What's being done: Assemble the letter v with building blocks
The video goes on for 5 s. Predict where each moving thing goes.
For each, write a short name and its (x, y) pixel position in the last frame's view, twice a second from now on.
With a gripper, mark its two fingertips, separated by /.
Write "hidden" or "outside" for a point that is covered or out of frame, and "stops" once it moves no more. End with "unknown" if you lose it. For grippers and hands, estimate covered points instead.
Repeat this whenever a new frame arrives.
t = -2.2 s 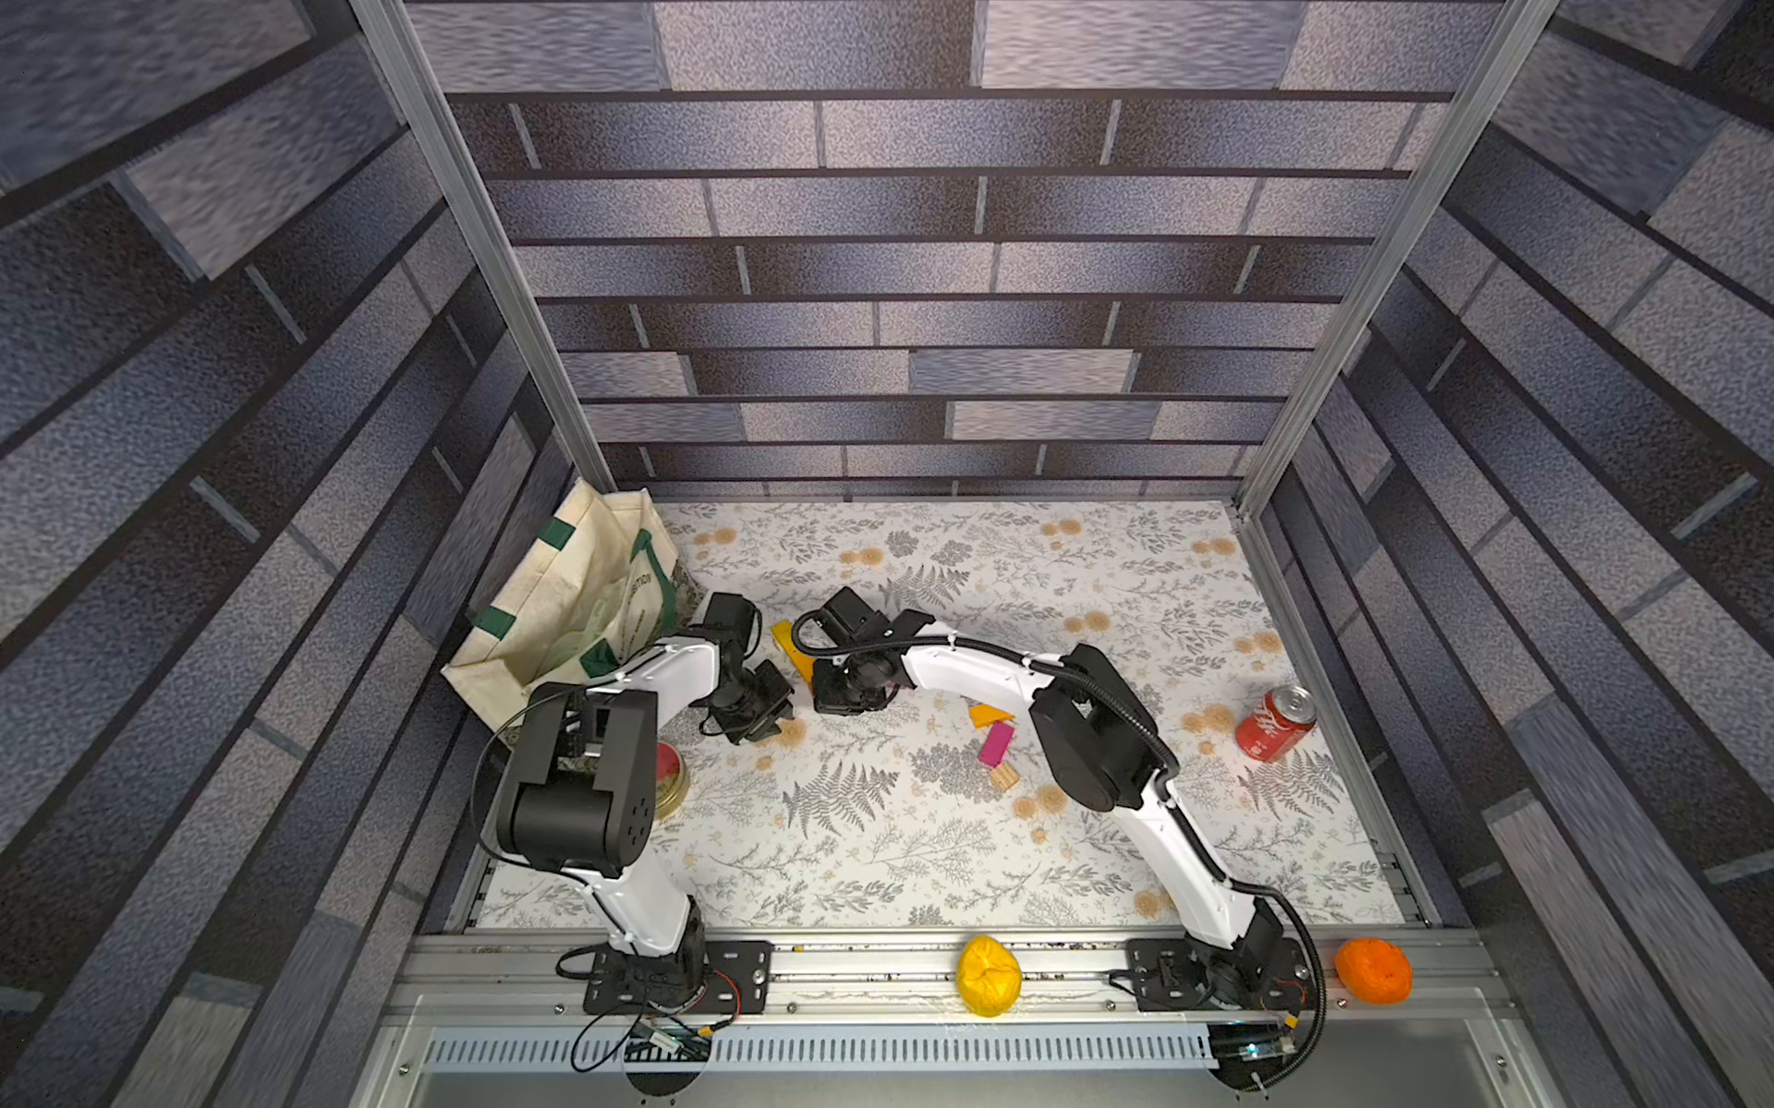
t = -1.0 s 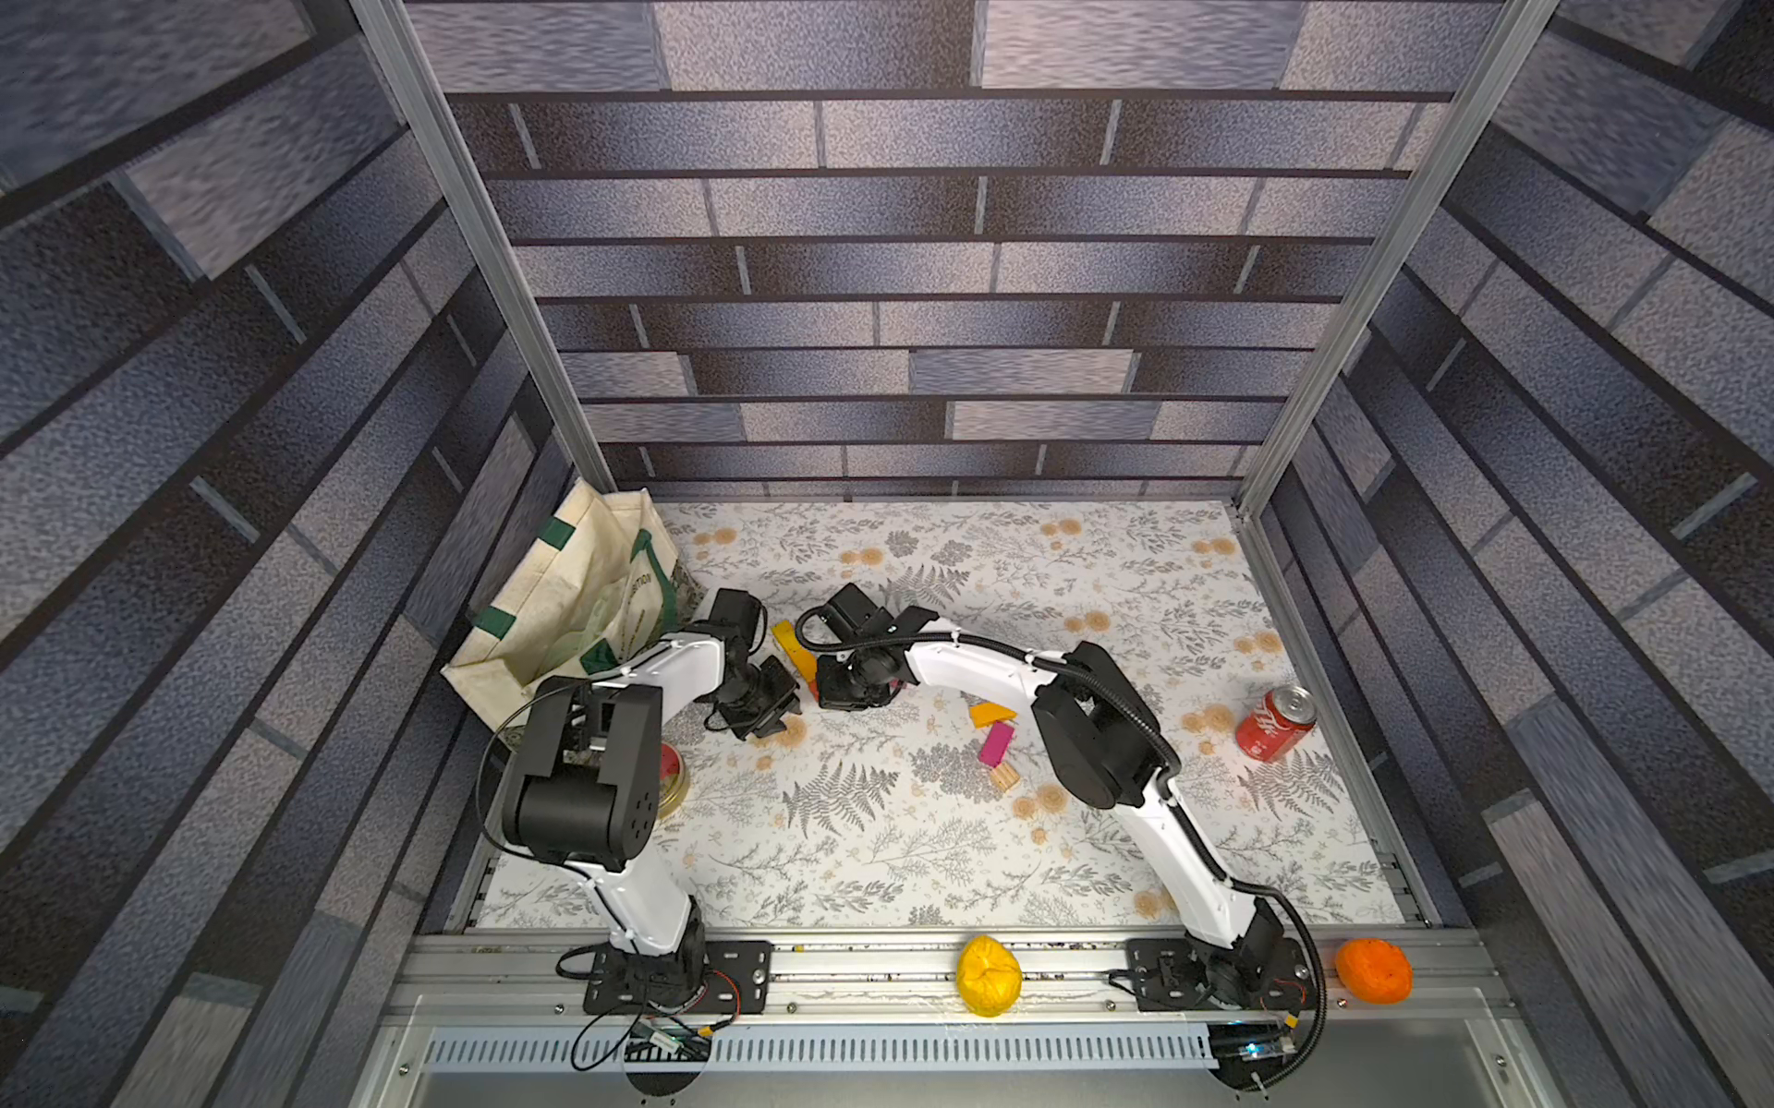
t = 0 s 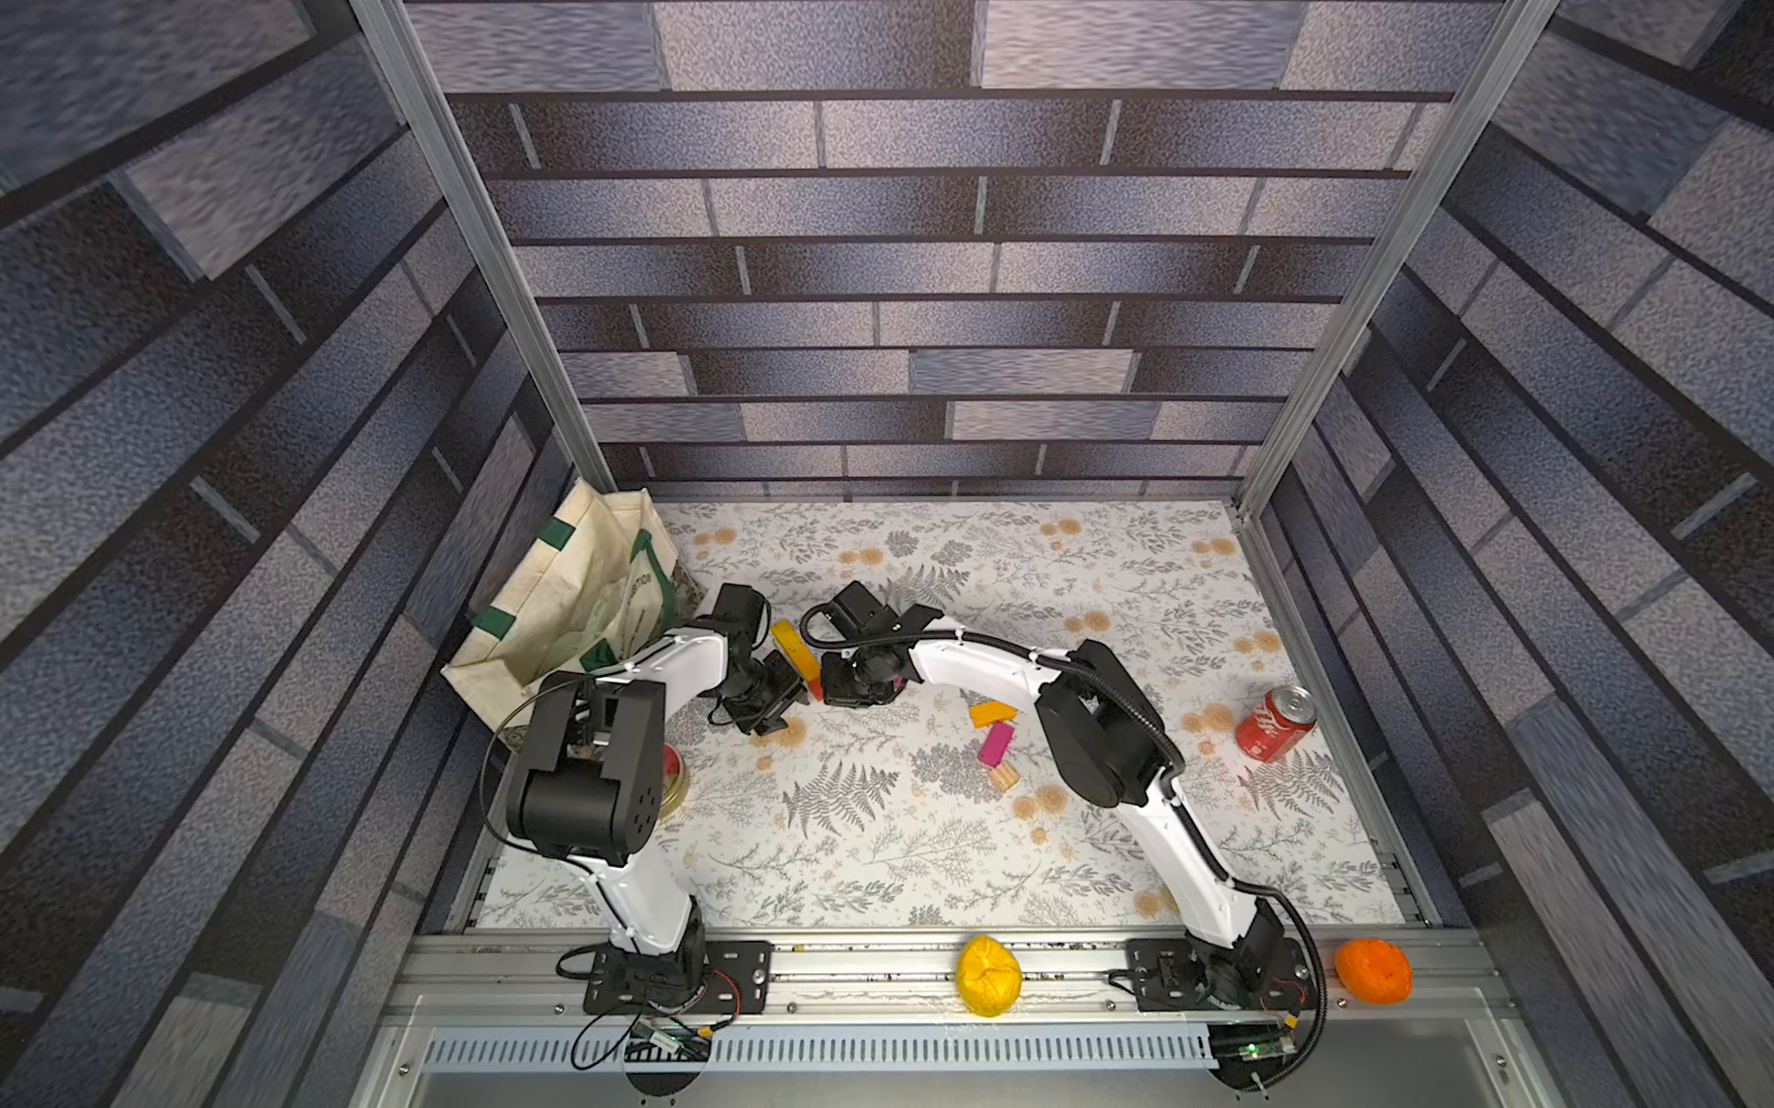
robot's left gripper: (787, 725)/(808, 705) (789, 721)/(810, 699) (787, 718)/(807, 701) (787, 718)/(809, 700) (786, 719)/(811, 699) (786, 718)/(811, 698) (777, 720)/(792, 707) (780, 666)/(815, 645) (840, 639)/(876, 634) (849, 650)/(884, 652) (852, 658)/(886, 661)
robot's right gripper: (830, 698)/(835, 698) (833, 699)/(839, 699) (835, 699)/(841, 700) (837, 700)/(843, 700) (838, 700)/(844, 701) (839, 701)/(845, 701) (860, 702)/(868, 702) (889, 673)/(900, 674) (942, 673)/(968, 675) (958, 680)/(993, 683) (957, 680)/(992, 683)

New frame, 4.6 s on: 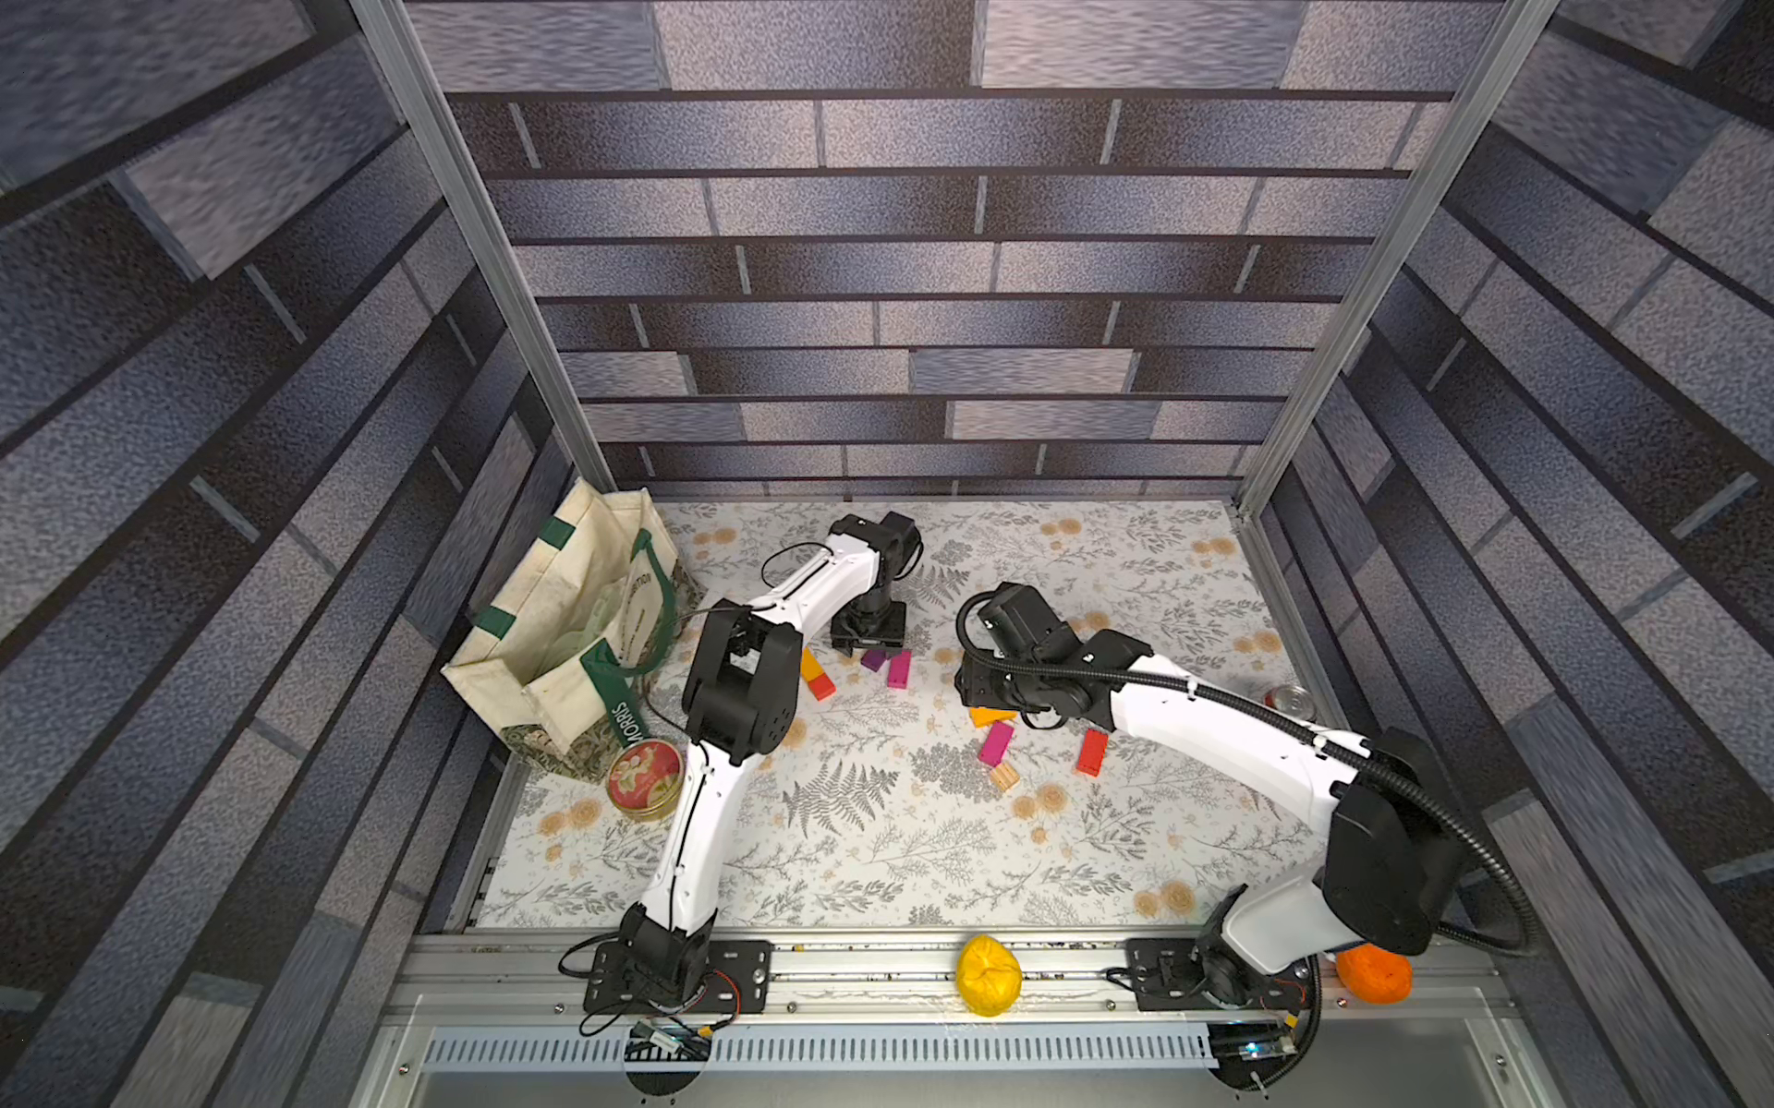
purple block: (879, 651) (876, 651) (873, 648) (871, 651) (857, 656) (851, 648) (848, 662) stops
robot's left gripper: (851, 654)/(886, 657) (852, 658)/(883, 661) (859, 653)/(884, 655) (863, 653)/(880, 656) (848, 656)/(864, 663) (845, 651)/(861, 659) (841, 664)/(856, 672) (840, 666)/(854, 675) (835, 663)/(861, 682) (837, 648)/(872, 673) (782, 586)/(828, 588)
robot's right gripper: (958, 680)/(993, 683) (957, 680)/(993, 683) (958, 679)/(993, 683) (956, 680)/(992, 684) (949, 683)/(984, 688) (945, 688)/(981, 692) (944, 689)/(980, 694) (944, 689)/(979, 693) (943, 689)/(979, 694) (939, 685)/(978, 690) (894, 632)/(944, 633)

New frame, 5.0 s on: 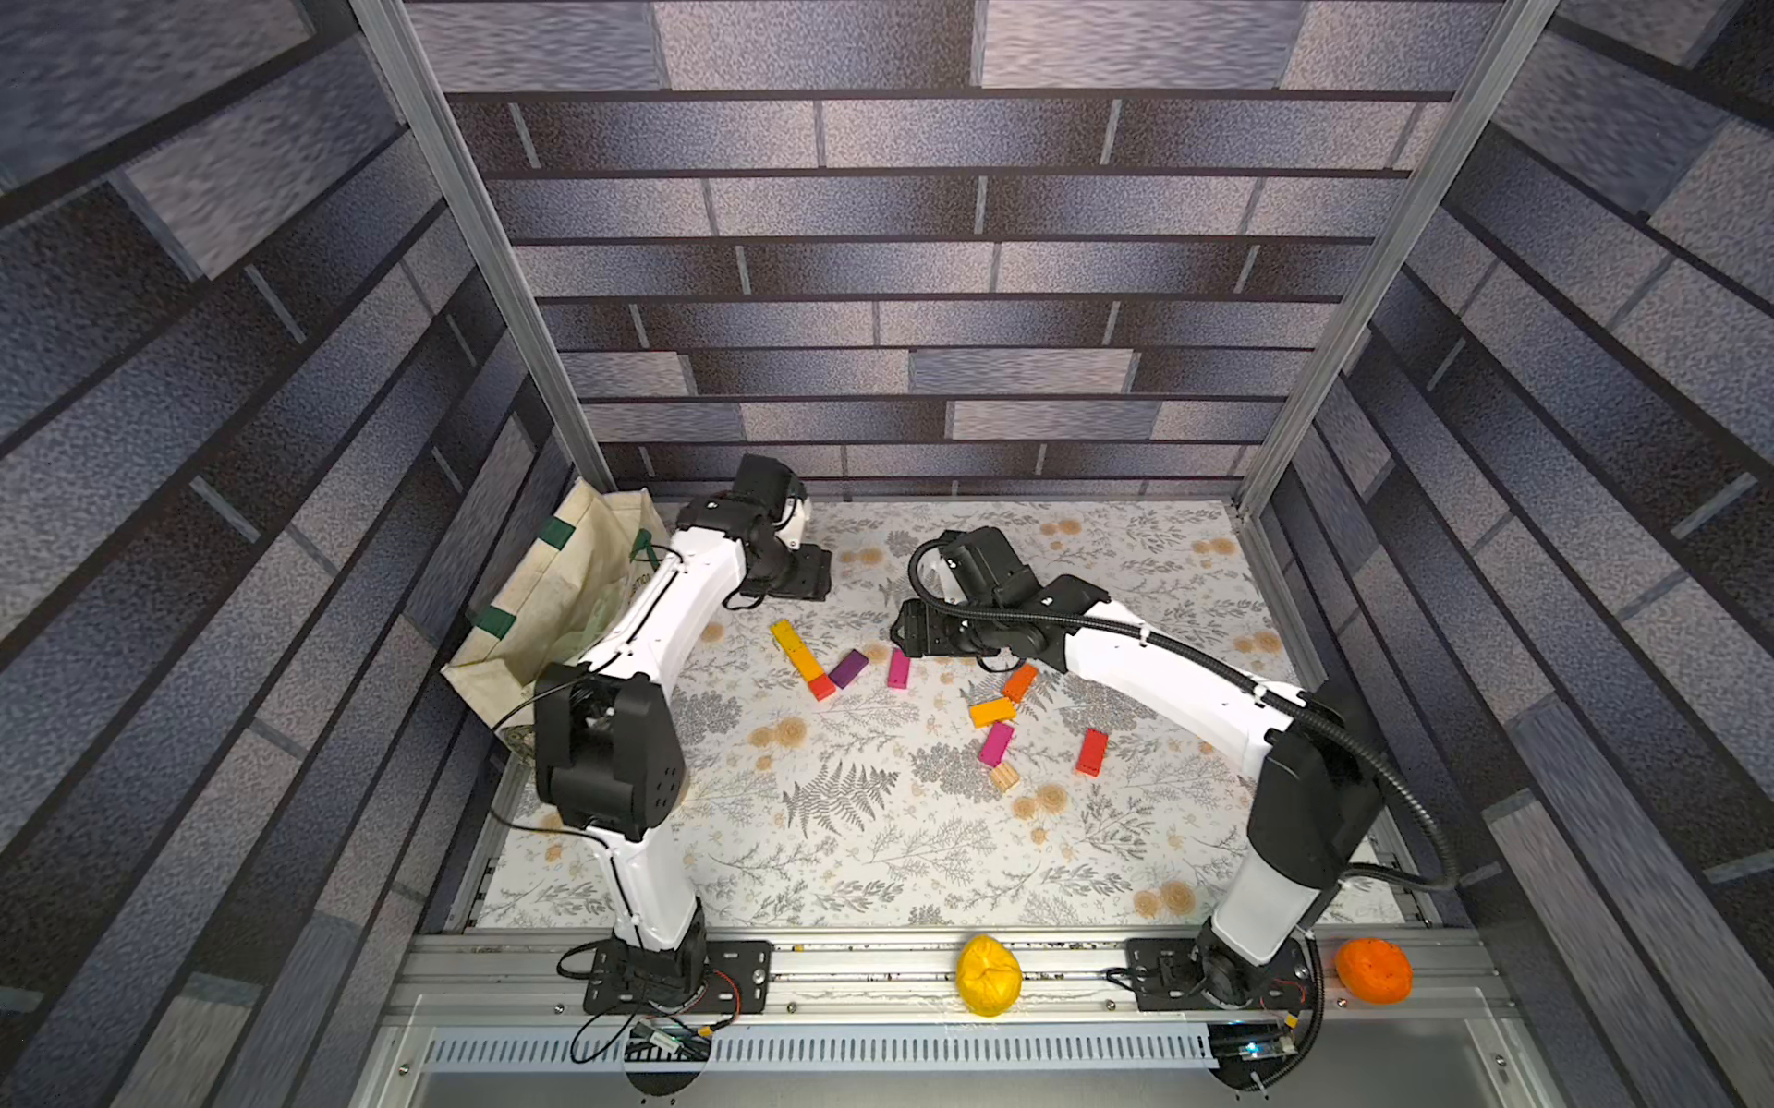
robot's left gripper: (782, 586)/(828, 588) (743, 674)/(780, 643) (753, 696)/(789, 664) (760, 702)/(796, 671) (761, 705)/(798, 674) (775, 708)/(796, 692) (789, 724)/(797, 717) (794, 717)/(804, 709) stops
robot's right gripper: (894, 632)/(944, 633) (838, 642)/(882, 639) (830, 654)/(873, 652) (829, 661)/(871, 659) (829, 661)/(867, 660) (833, 664)/(872, 664) (867, 680)/(869, 680) (864, 680)/(864, 680) (860, 682)/(860, 682) (853, 687)/(854, 687) (846, 687)/(849, 687)

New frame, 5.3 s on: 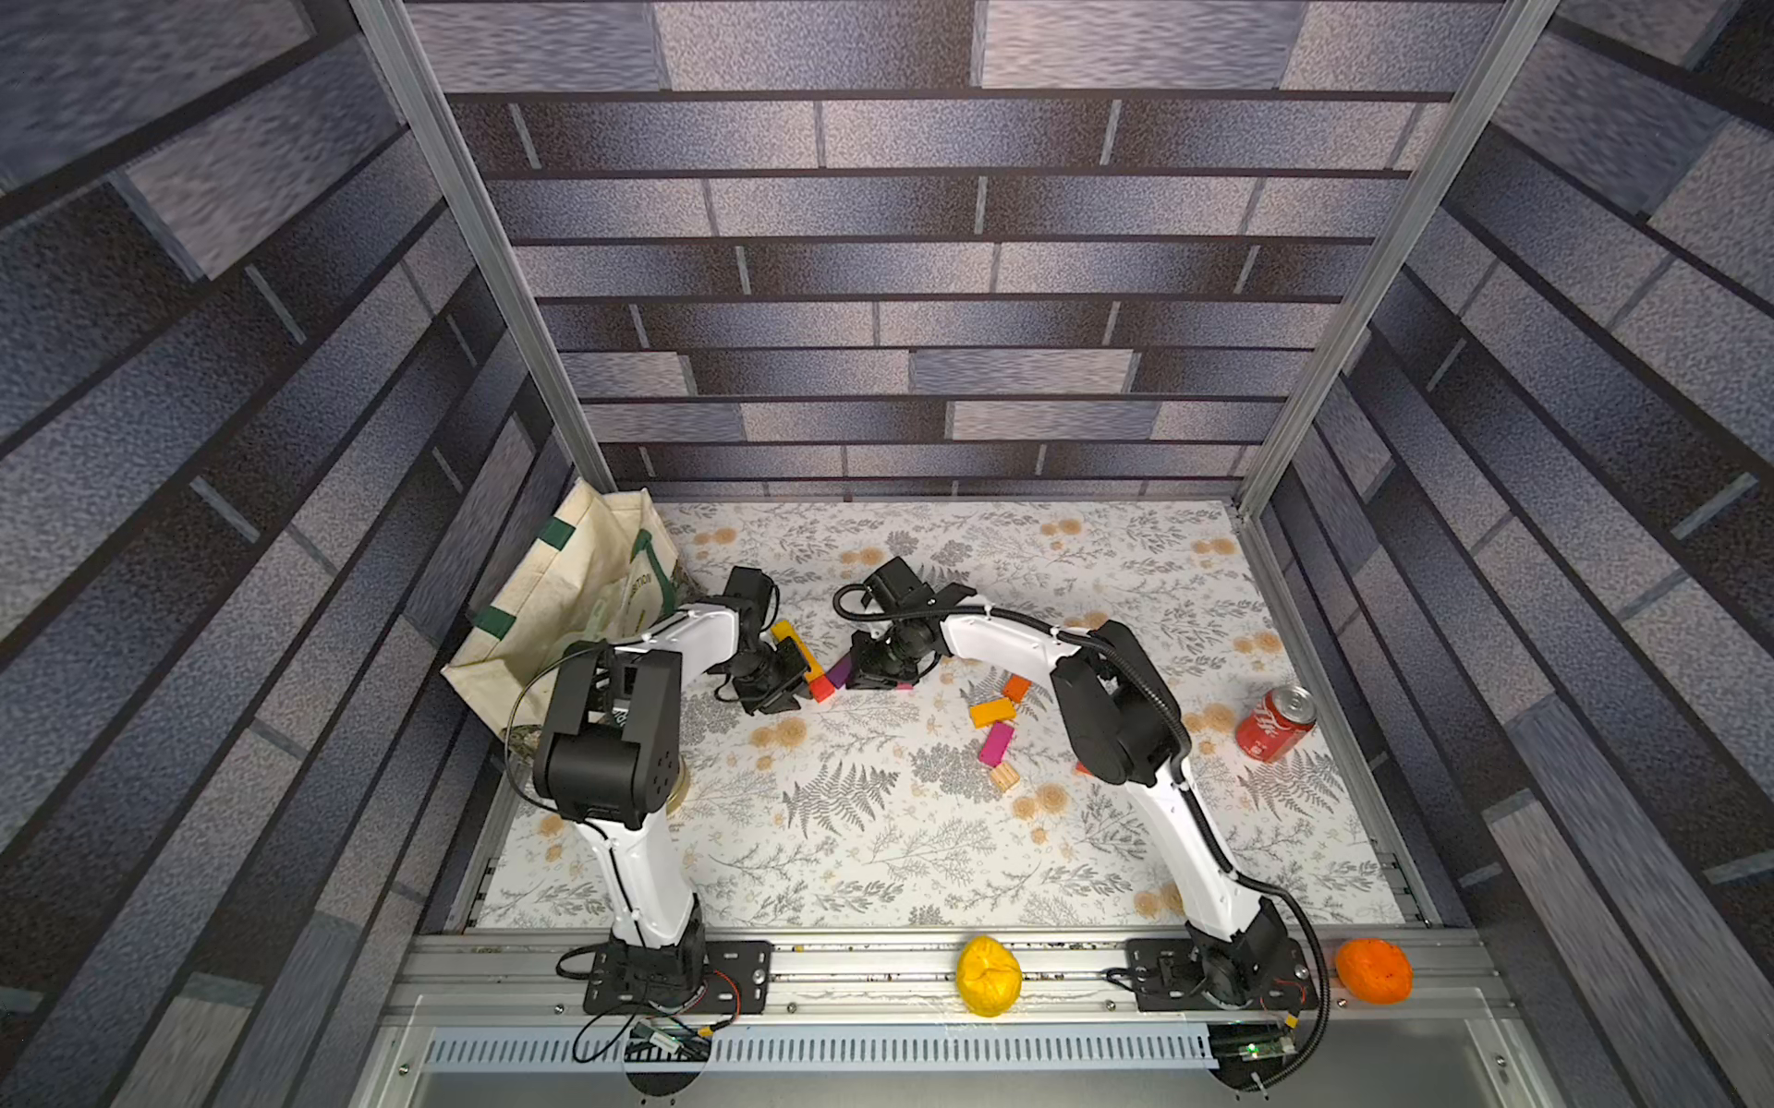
robot's right gripper: (845, 687)/(849, 688) (845, 687)/(849, 688) (848, 689)/(853, 689) (852, 675)/(861, 676) (841, 638)/(862, 640) (842, 649)/(868, 652) stops

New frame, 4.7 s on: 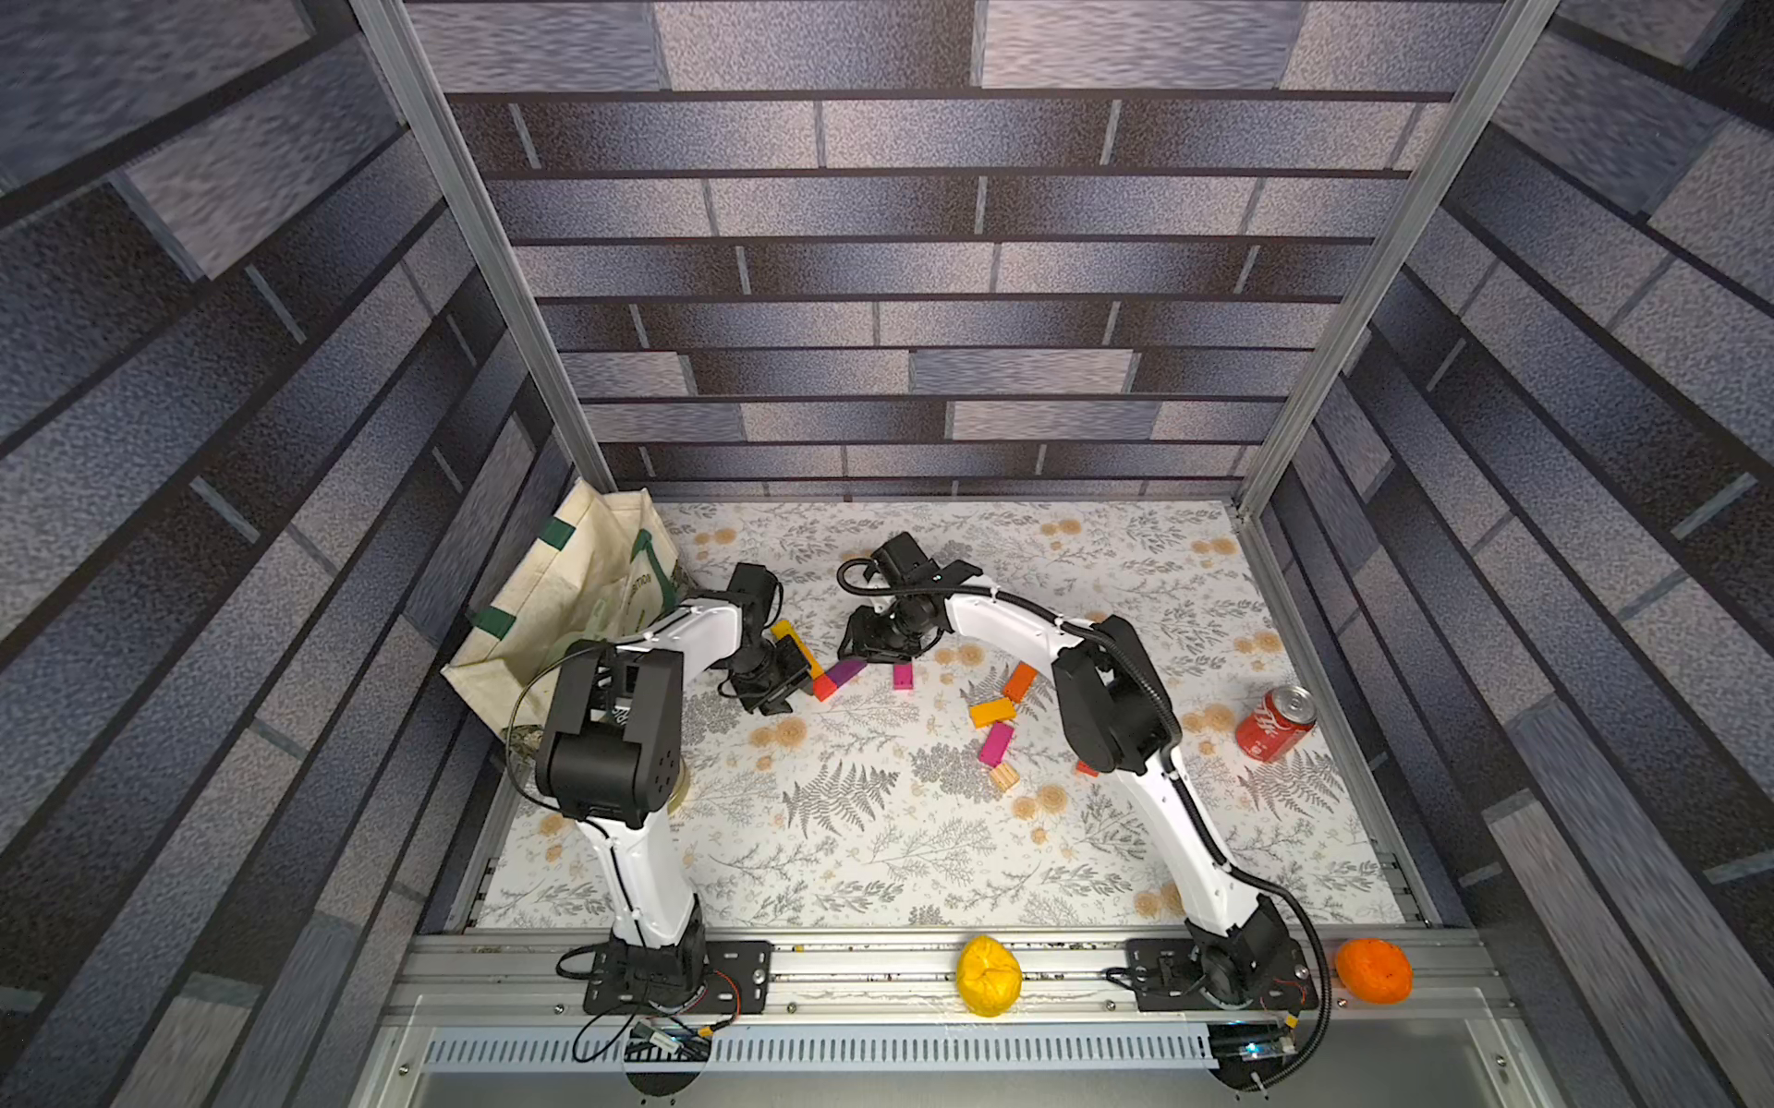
magenta block: (904, 670) (904, 670) (904, 670) (904, 670) (904, 670) (902, 670) (899, 670) (897, 641) (894, 615) (887, 632) (882, 645)
robot's left gripper: (793, 711)/(812, 696) (790, 709)/(810, 694) (773, 695)/(793, 679) (801, 657)/(827, 645) (869, 672)/(903, 669) (882, 665)/(918, 662) (886, 674)/(910, 675) (895, 642)/(912, 646) (887, 619)/(902, 626) (880, 629)/(894, 639) (875, 642)/(887, 652)
robot's right gripper: (842, 654)/(867, 658) (840, 653)/(868, 657) (835, 635)/(869, 640) (879, 586)/(915, 590) (963, 622)/(1001, 628) (996, 633)/(1033, 643) stops

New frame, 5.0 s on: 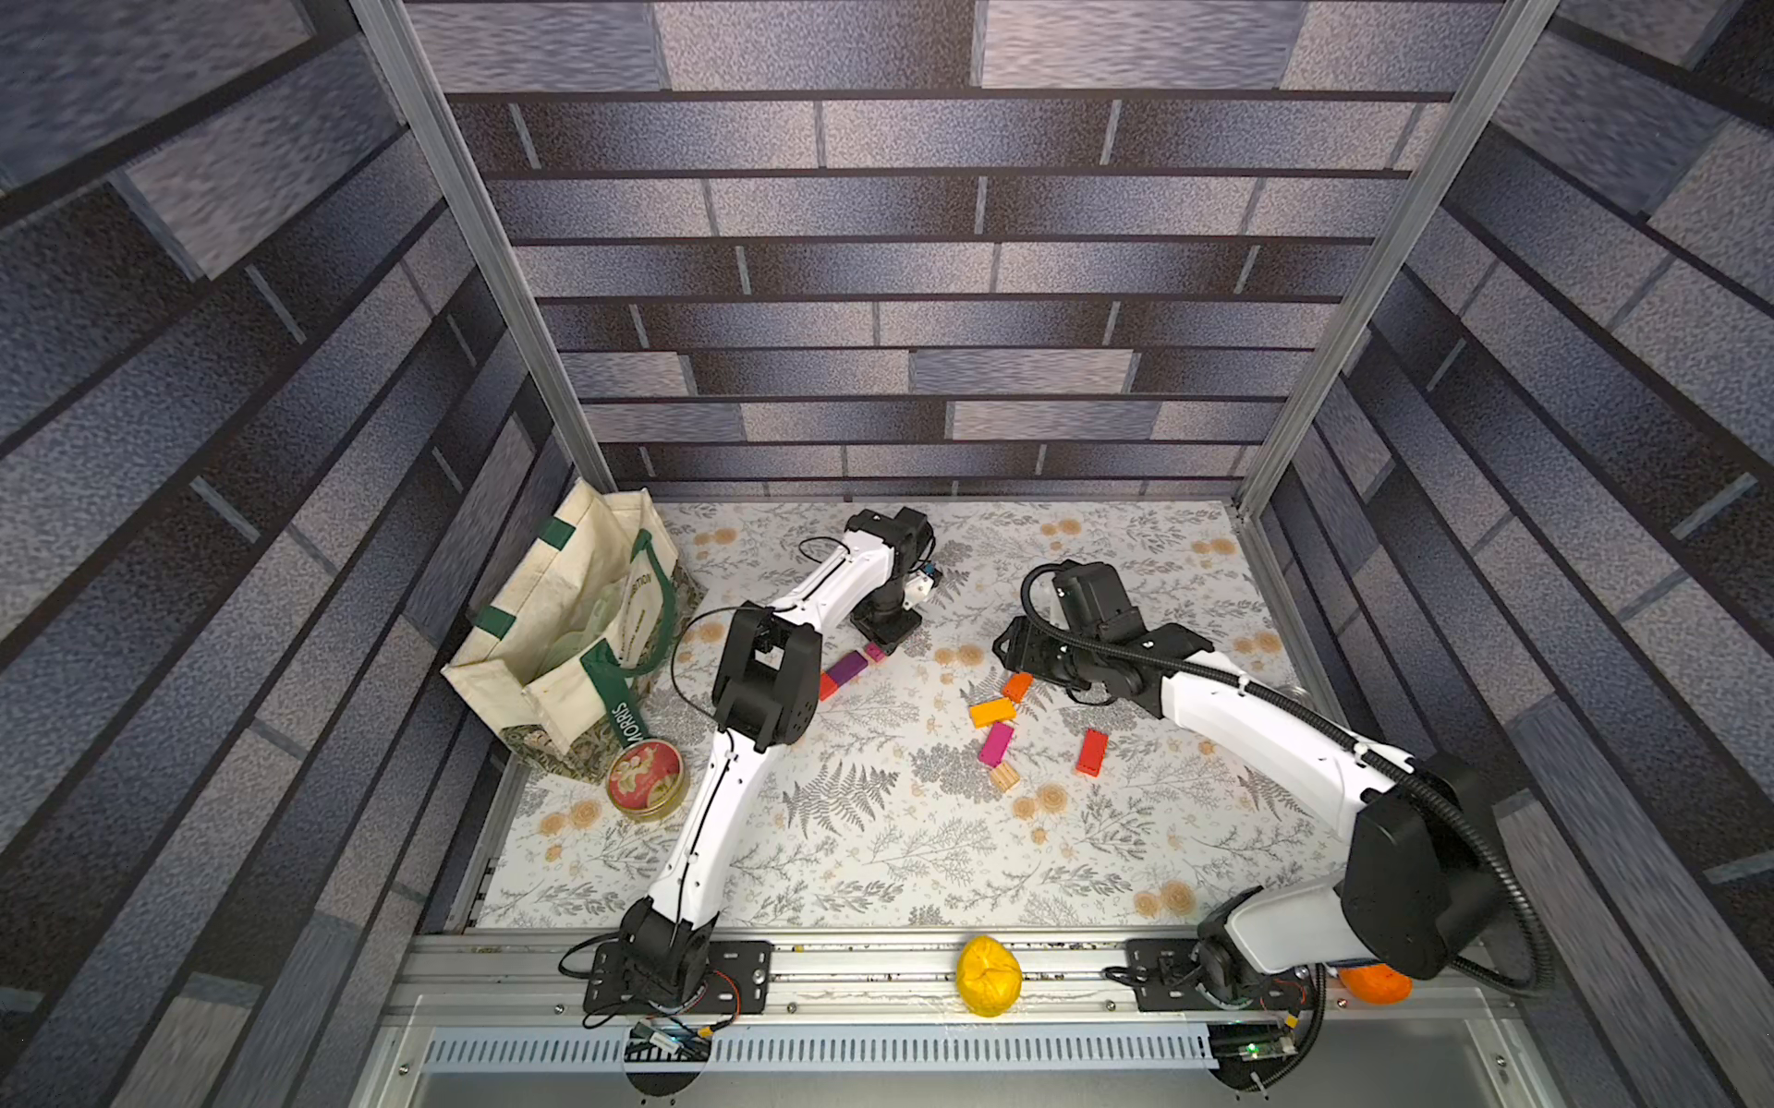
robot's left gripper: (875, 642)/(887, 652) (872, 642)/(884, 653) (871, 642)/(883, 653) (871, 643)/(883, 654) (868, 642)/(883, 655) (862, 635)/(887, 659) (865, 627)/(900, 657) (875, 565)/(925, 598) (776, 551)/(831, 547) (750, 617)/(801, 600) (746, 629)/(796, 610)
robot's right gripper: (997, 645)/(1033, 657) (993, 647)/(1029, 660) (991, 649)/(1027, 661) (988, 649)/(1024, 662) (987, 650)/(1023, 663) (986, 652)/(1022, 664) (985, 652)/(1022, 666) (974, 615)/(1017, 627) (930, 605)/(968, 614) (888, 610)/(920, 619) (871, 623)/(903, 630)

